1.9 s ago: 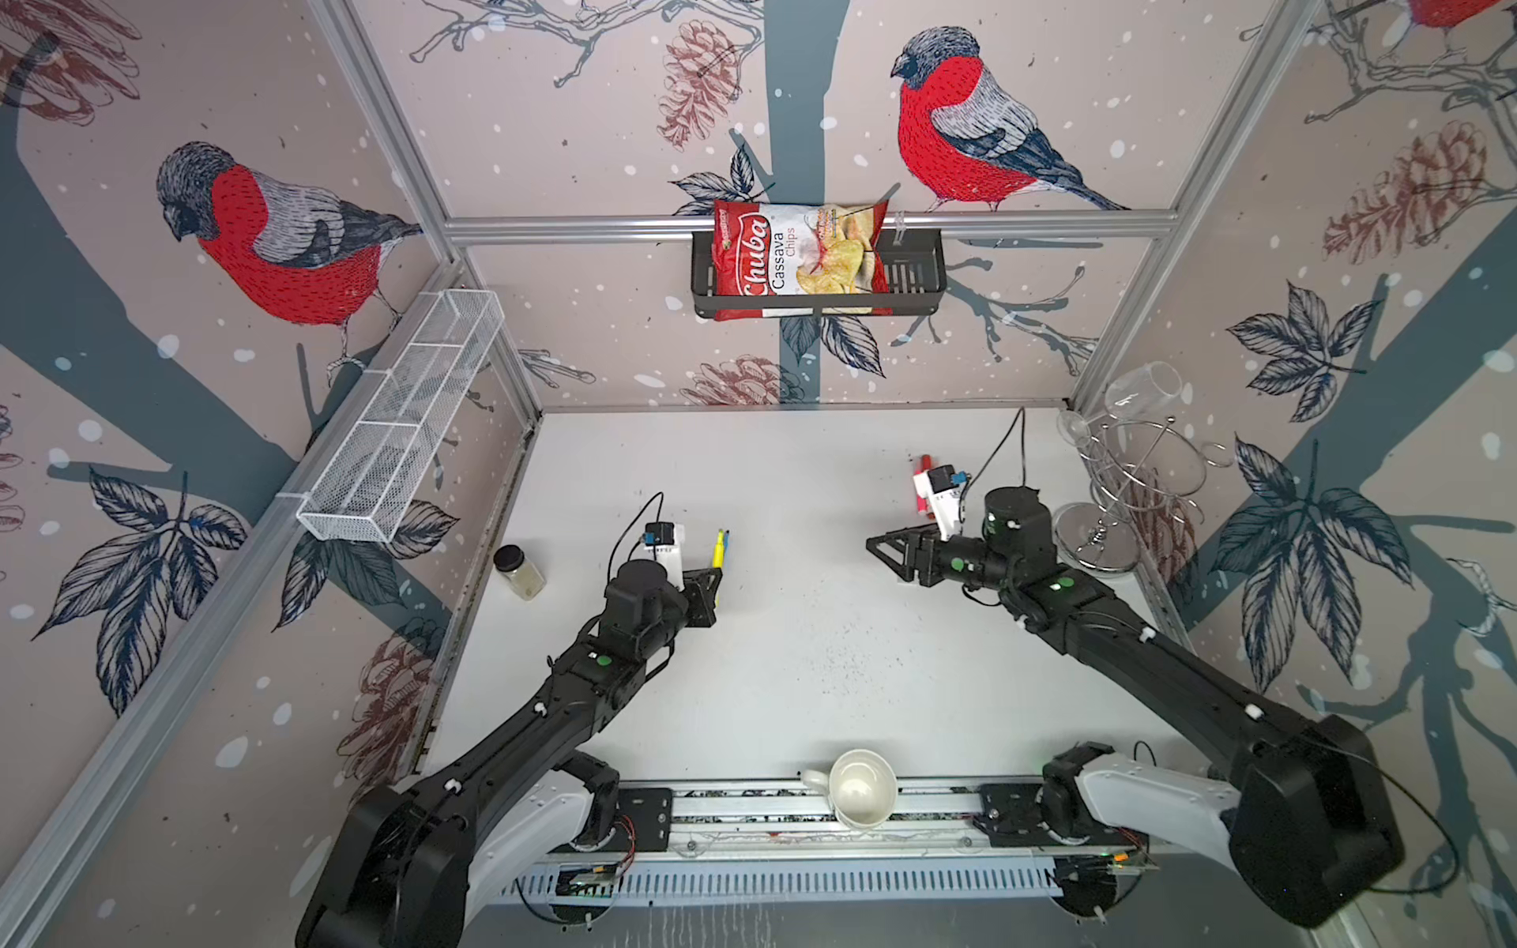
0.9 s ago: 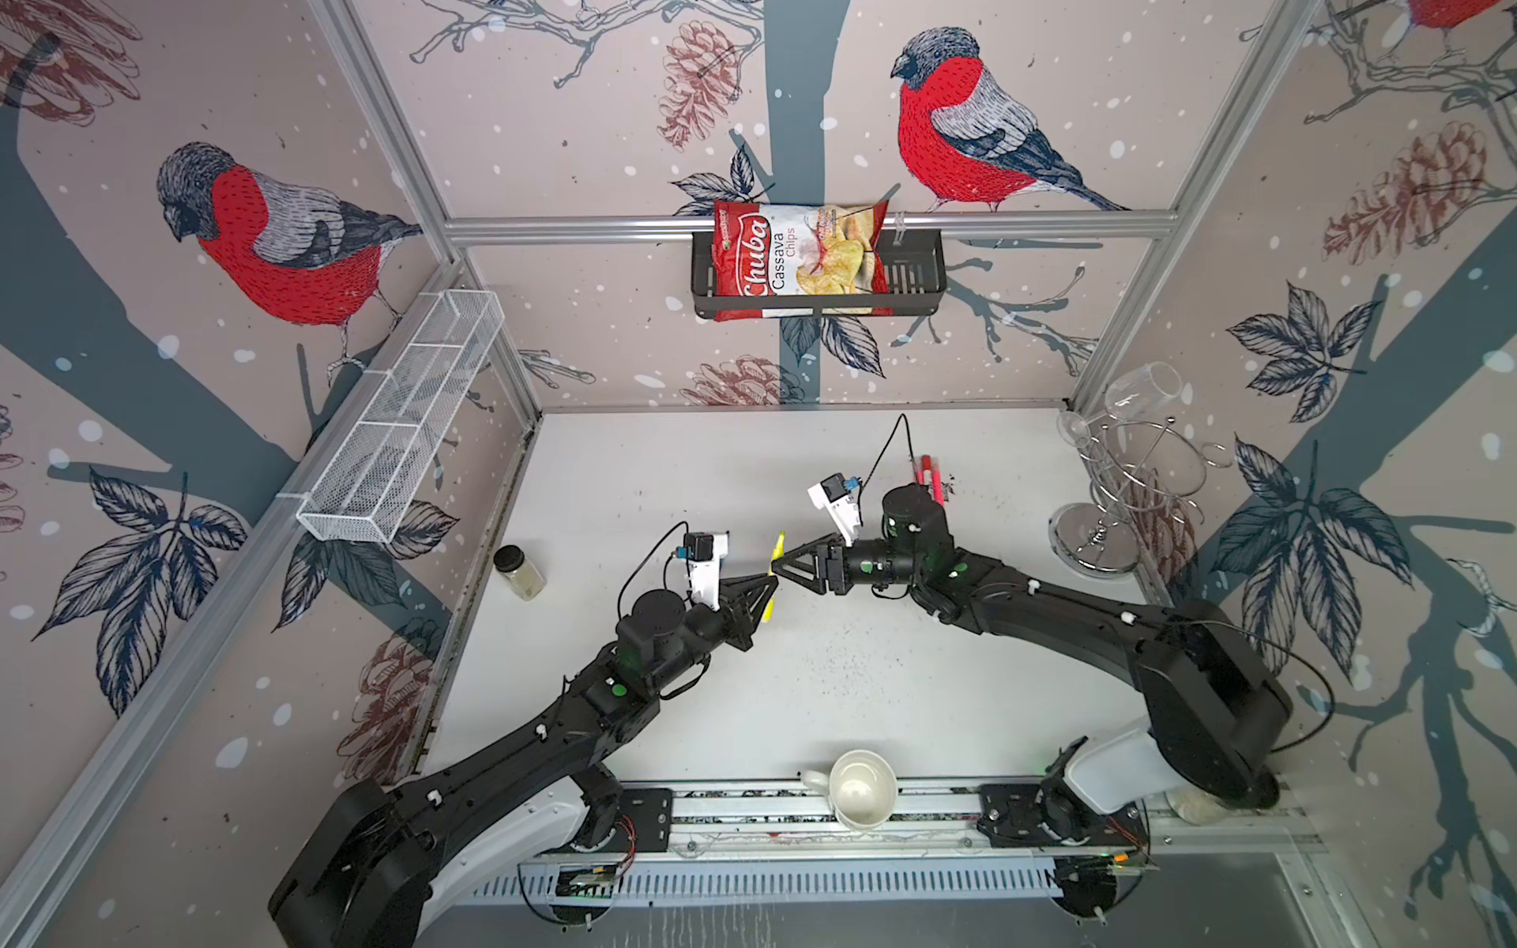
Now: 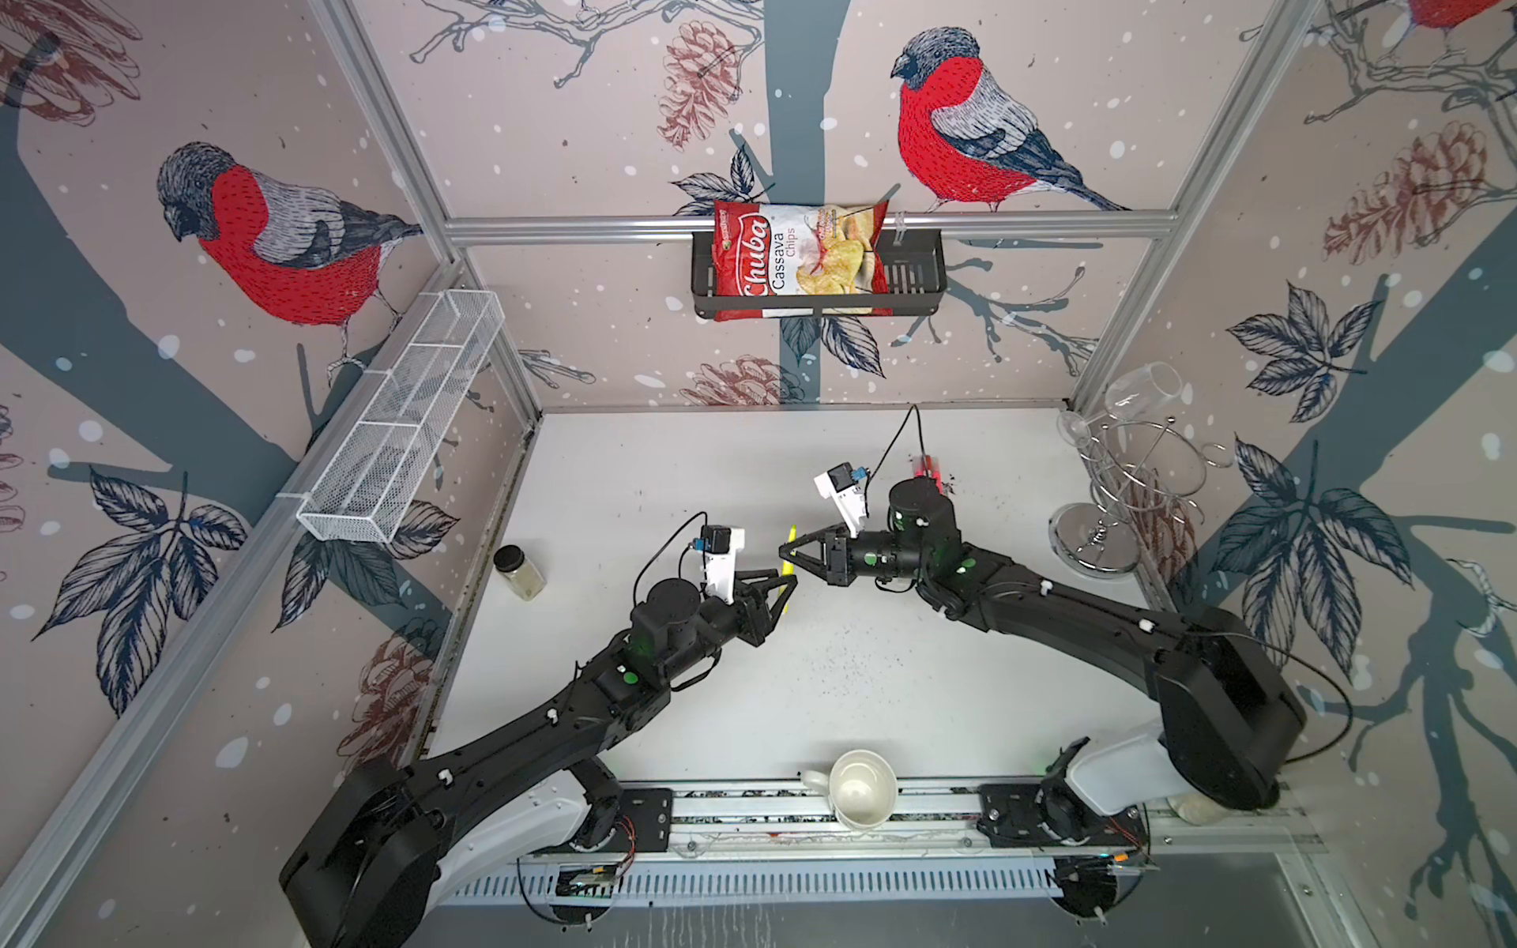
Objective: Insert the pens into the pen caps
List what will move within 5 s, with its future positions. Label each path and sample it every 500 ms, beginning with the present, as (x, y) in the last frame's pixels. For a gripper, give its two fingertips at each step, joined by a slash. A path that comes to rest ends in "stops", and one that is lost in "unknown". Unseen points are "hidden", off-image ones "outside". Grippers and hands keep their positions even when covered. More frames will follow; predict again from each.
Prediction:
yellow pen: (787, 569) (792, 564) (780, 569) (771, 571) (767, 571) (766, 571) (768, 572) (790, 582) (831, 595) (849, 592) (851, 589)
clear pen cap: hidden hidden hidden (920, 578) (920, 578) (920, 578) (910, 560) (882, 527) (858, 514) (852, 516) (849, 524)
robot's left gripper: (778, 573)/(795, 580) (789, 580)/(801, 584) (790, 586)/(796, 588) (773, 588)/(779, 590) (770, 586)/(776, 589) (769, 589)/(776, 591) (769, 588)/(776, 590) (789, 602)/(795, 605) (844, 615)/(850, 619) (854, 609)/(859, 613) (854, 602)/(860, 606)
robot's right gripper: (781, 551)/(784, 549) (784, 551)/(788, 548) (784, 552)/(796, 544) (893, 533)/(914, 537) (925, 561)/(947, 566) (921, 566)/(939, 570) (916, 568)/(922, 569) (877, 528)/(882, 528) (853, 516)/(856, 515) stops

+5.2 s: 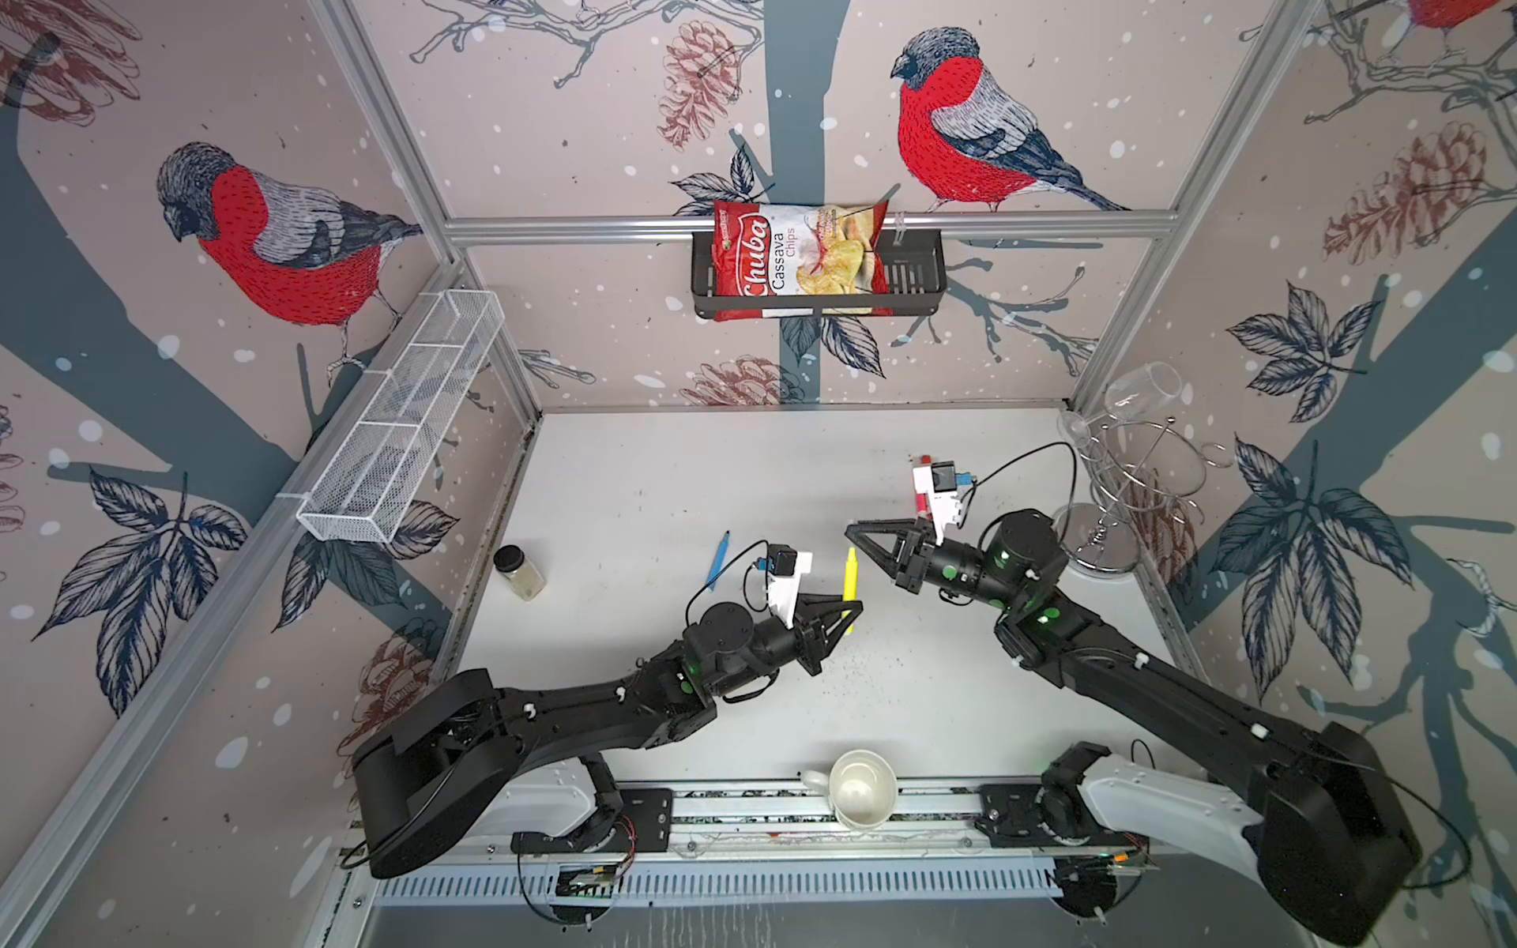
clear pen cap: (849, 526) (847, 535) (851, 543) (846, 538) (868, 555) (870, 557) (870, 559) (867, 567) (866, 572) (852, 564) (831, 547)
robot's right gripper: (848, 530)/(850, 527) (846, 535)/(848, 533) (847, 550)/(849, 544) (864, 543)/(872, 522) (835, 533)/(846, 513) (834, 544)/(840, 531) (838, 542)/(840, 536) (834, 553)/(836, 548) (833, 561)/(835, 556) (829, 556)/(836, 539) (842, 565)/(856, 540)

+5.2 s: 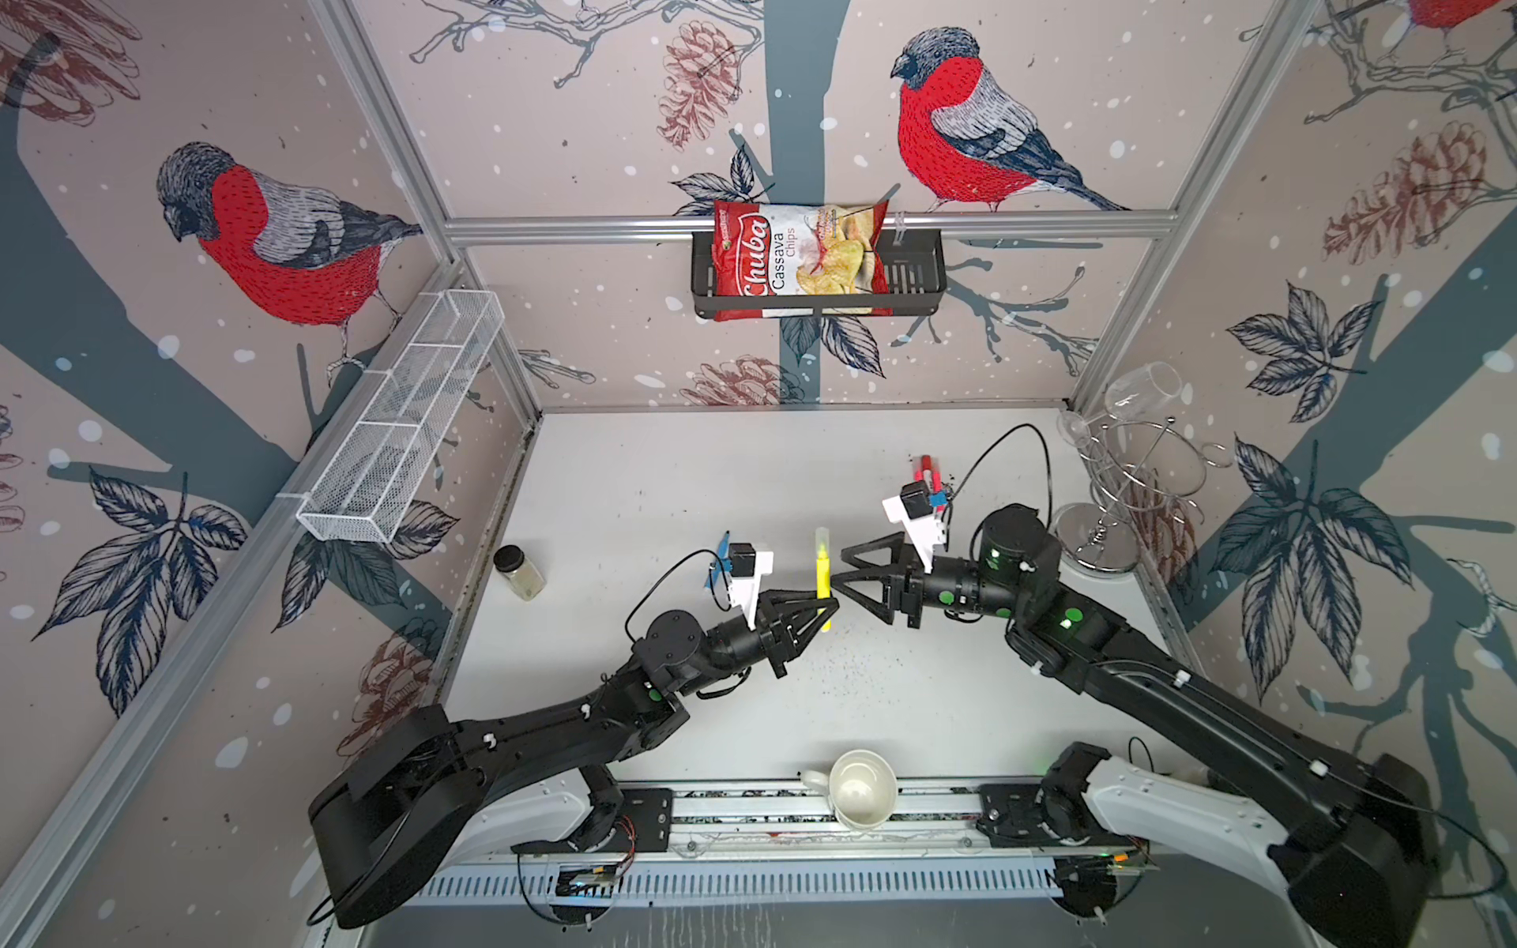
yellow pen: (823, 585) (823, 582) (825, 566) (873, 508) (880, 499) (897, 493) (913, 493) (913, 493) (913, 493) hidden (913, 493)
clear pen cap: (823, 540) (823, 538) (825, 524) (877, 474) hidden hidden hidden hidden hidden hidden (908, 469)
robot's left gripper: (832, 596)/(836, 601) (832, 596)/(836, 601) (826, 589)/(840, 607) (794, 583)/(815, 599) (773, 590)/(795, 603) (766, 592)/(789, 605) (766, 592)/(788, 605) (763, 590)/(785, 604) (737, 574)/(766, 579) (716, 568)/(747, 565) (700, 568)/(729, 563)
robot's right gripper: (832, 580)/(842, 556) (814, 587)/(820, 572) (819, 565)/(822, 560) (874, 502)/(880, 501) (869, 492)/(876, 492) (892, 487)/(899, 486) (906, 484)/(919, 483) (899, 480)/(914, 479) (883, 490)/(898, 489) (873, 514)/(892, 512) (880, 534)/(900, 530)

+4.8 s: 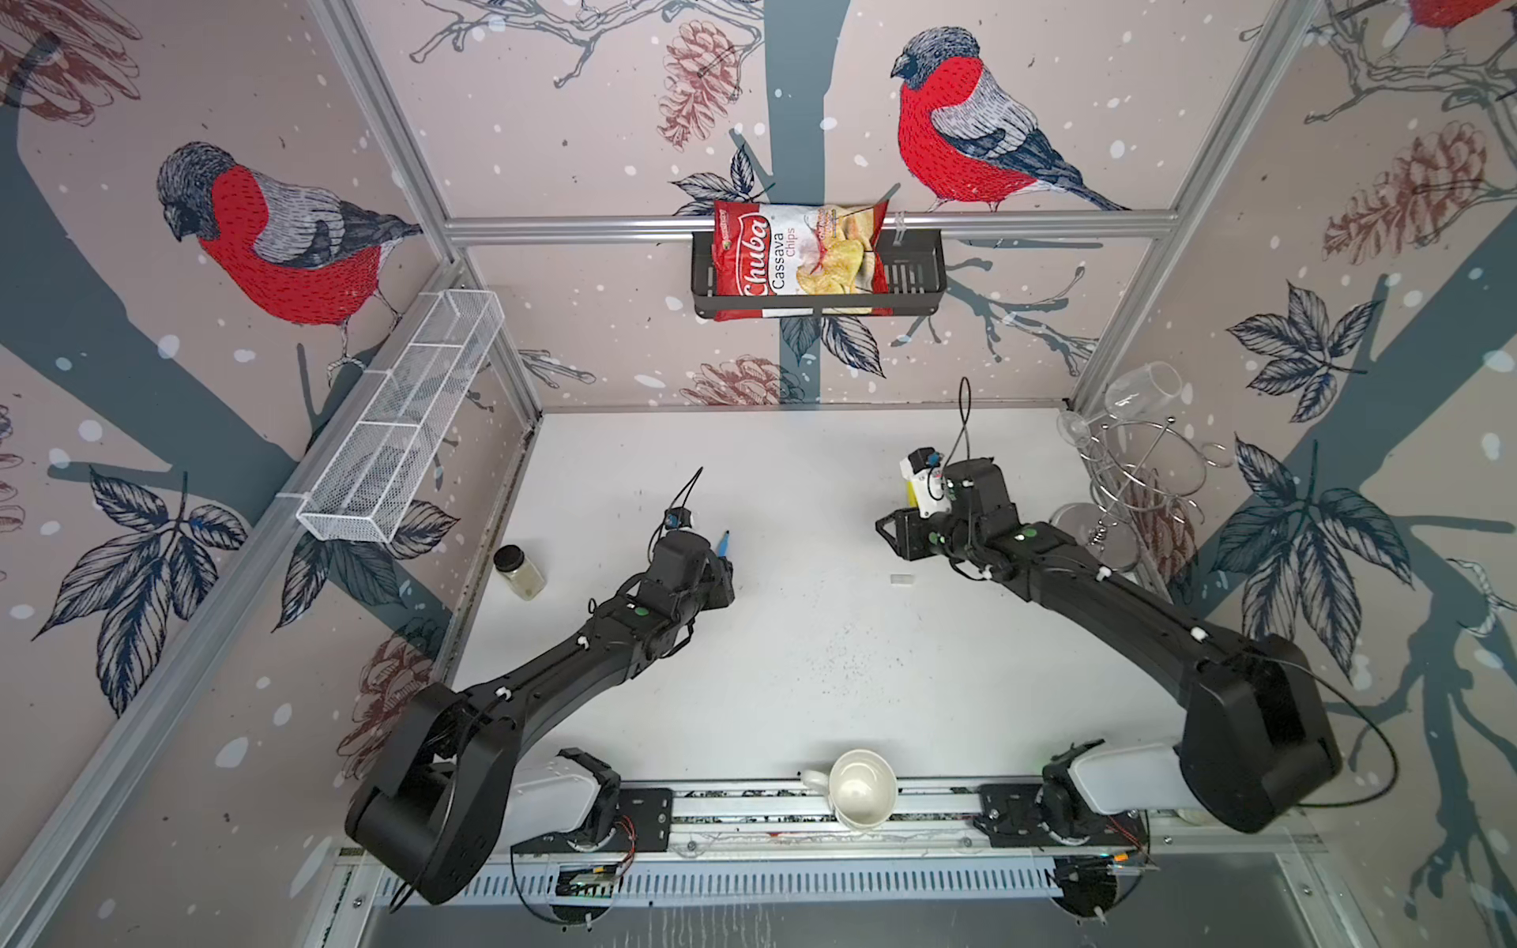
blue pen: (718, 559) (718, 559) hidden hidden (741, 551) (782, 549) (799, 558) (799, 563) stops
robot's left gripper: (699, 571)/(730, 566) (702, 572)/(729, 568) (705, 578)/(726, 575) (711, 582)/(720, 581) (738, 578)/(744, 578) (771, 574)/(777, 576) (790, 587)/(796, 589) (792, 589)/(800, 593) stops
robot's right gripper: (877, 526)/(896, 523) (881, 545)/(900, 541) (883, 552)/(902, 548) (884, 549)/(903, 545) (873, 554)/(894, 548) (825, 575)/(838, 567) (794, 555)/(804, 548) (792, 554)/(795, 552) stops

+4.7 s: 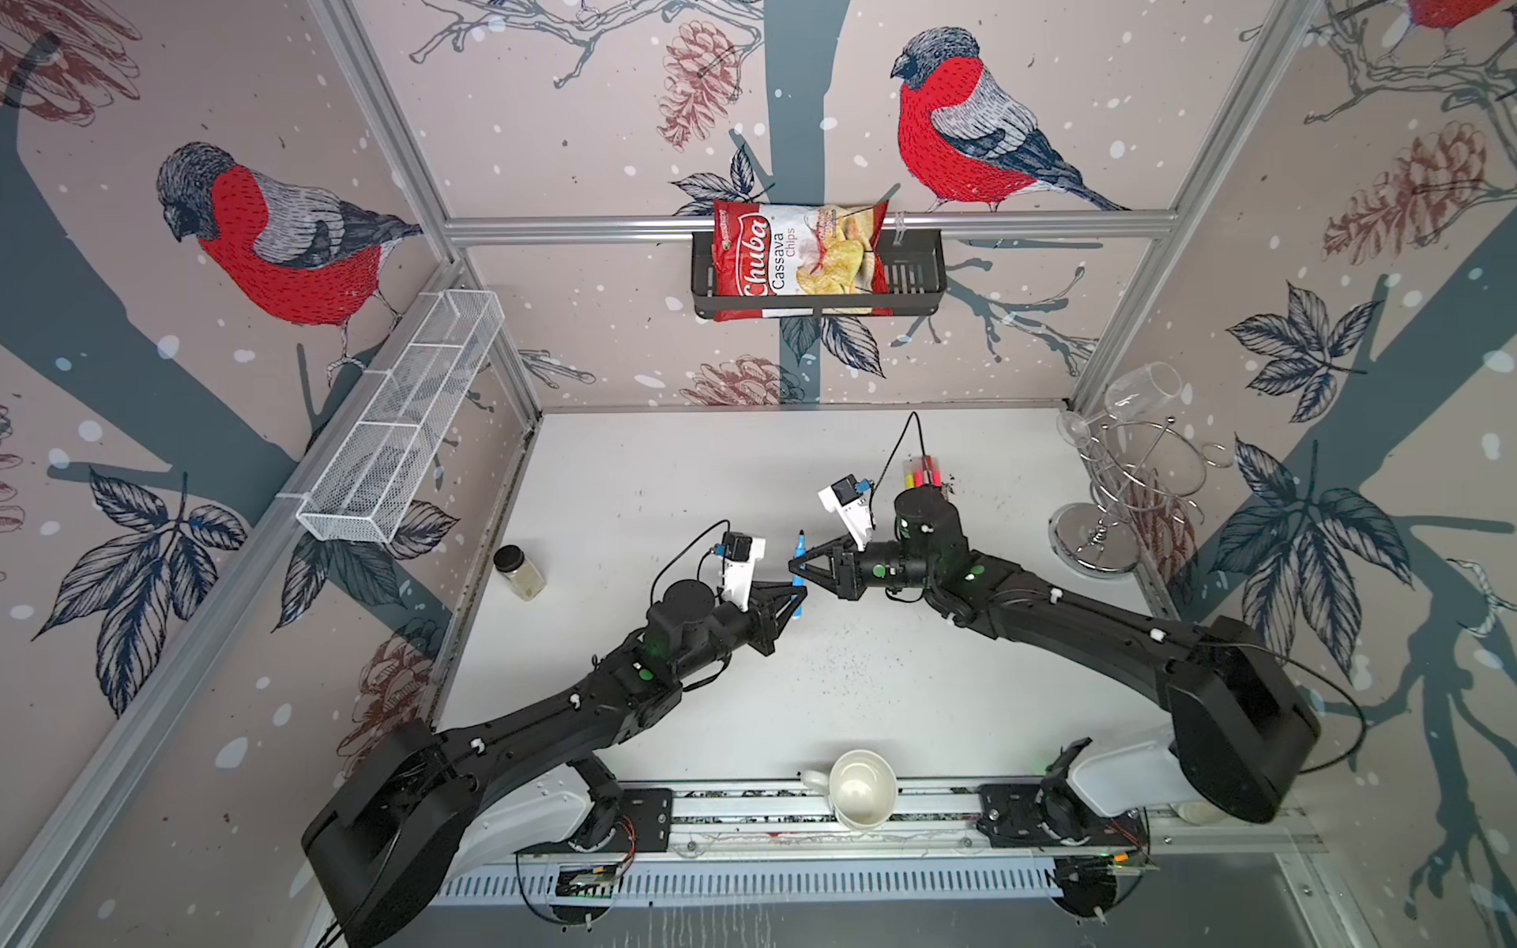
blue pen: (799, 574) (794, 571) (786, 573) (777, 577) (772, 579) (764, 577) (759, 580) (758, 581) (758, 581) (761, 582) (778, 588)
robot's left gripper: (799, 588)/(805, 591) (803, 591)/(809, 594) (799, 592)/(805, 595) (787, 598)/(794, 601) (783, 596)/(789, 599) (776, 595)/(783, 598) (770, 597)/(777, 600) (769, 600)/(776, 602) (769, 598)/(776, 601) (771, 598)/(777, 601) (783, 610)/(789, 613)
robot's right gripper: (790, 565)/(793, 562) (786, 564)/(790, 561) (783, 570)/(794, 560) (853, 552)/(876, 551) (883, 591)/(912, 599) (876, 569)/(905, 577) (868, 563)/(895, 570) (868, 576)/(895, 579) (878, 576)/(899, 578) (882, 578)/(888, 578) (863, 542)/(869, 542)

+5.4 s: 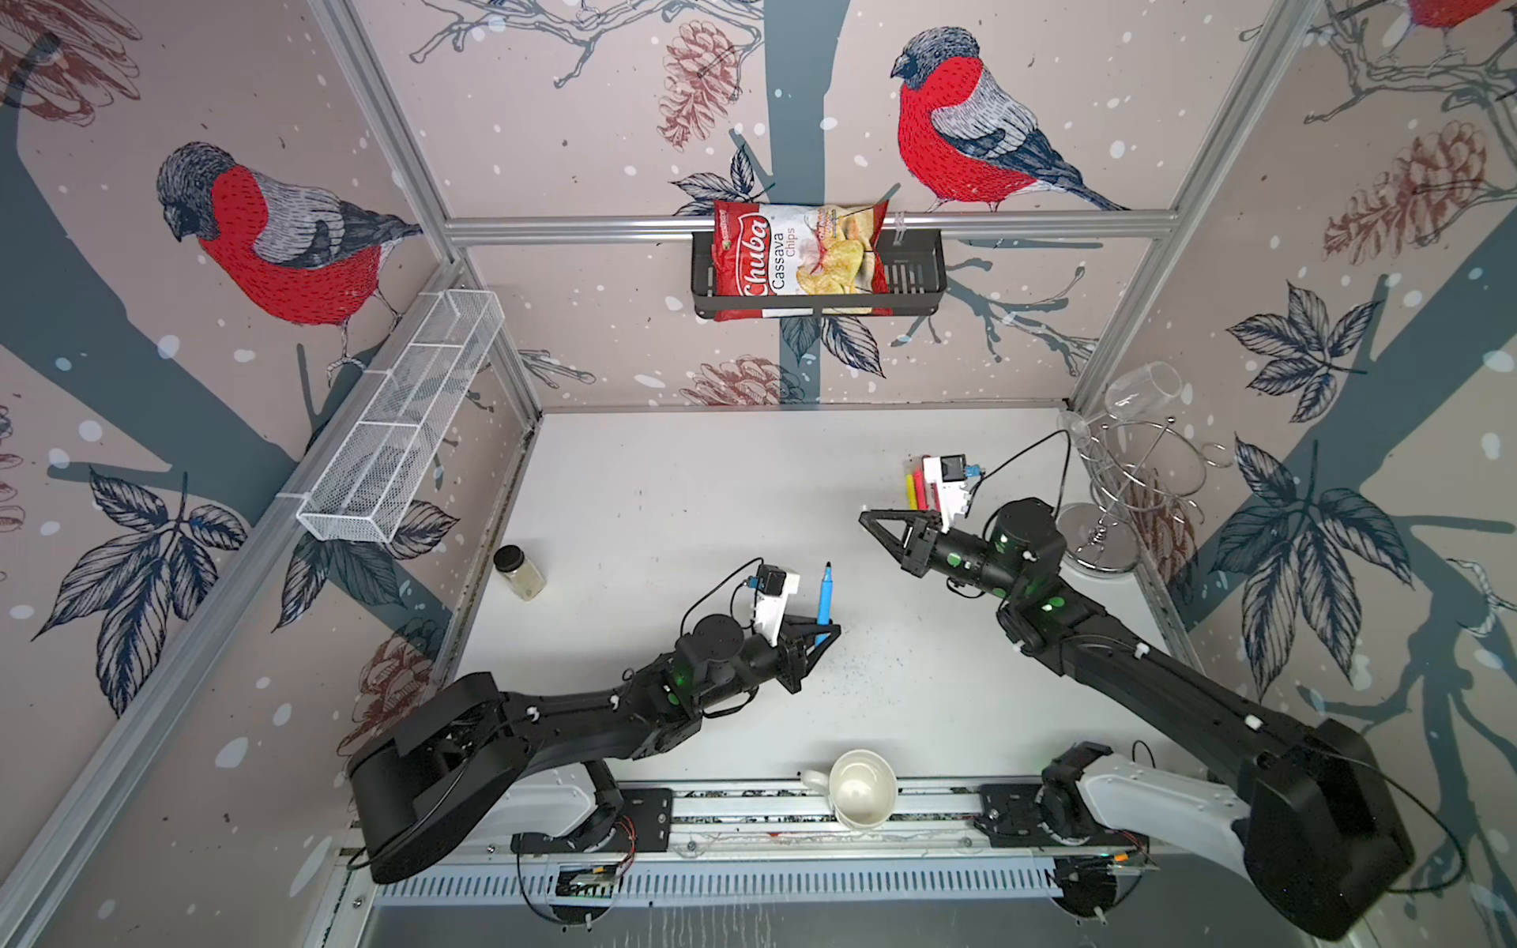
blue pen: (825, 604) (846, 595) (852, 595) (853, 595) (851, 591) (853, 586) (852, 587) (850, 593) (847, 610) (844, 621) (841, 600)
clear pen cap: (863, 514) (863, 519) (857, 523) (856, 529) (854, 538) (853, 542) (853, 544) (853, 551) (853, 567) (856, 581) (846, 559)
robot's left gripper: (834, 625)/(840, 630) (859, 615)/(864, 619) (864, 614)/(870, 618) (863, 611)/(868, 616) (864, 609)/(869, 614) (866, 613)/(871, 618) (867, 605)/(872, 610) (867, 608)/(871, 613) (863, 618)/(867, 624) (853, 639)/(857, 644) (837, 609)/(842, 614)
robot's right gripper: (863, 516)/(866, 515) (864, 523)/(865, 521) (855, 526)/(856, 524) (852, 532)/(853, 529) (852, 541)/(853, 538) (854, 555)/(855, 551) (871, 539)/(879, 520) (831, 532)/(839, 518) (827, 554)/(829, 549) (830, 573)/(833, 569) (832, 565)/(847, 545)

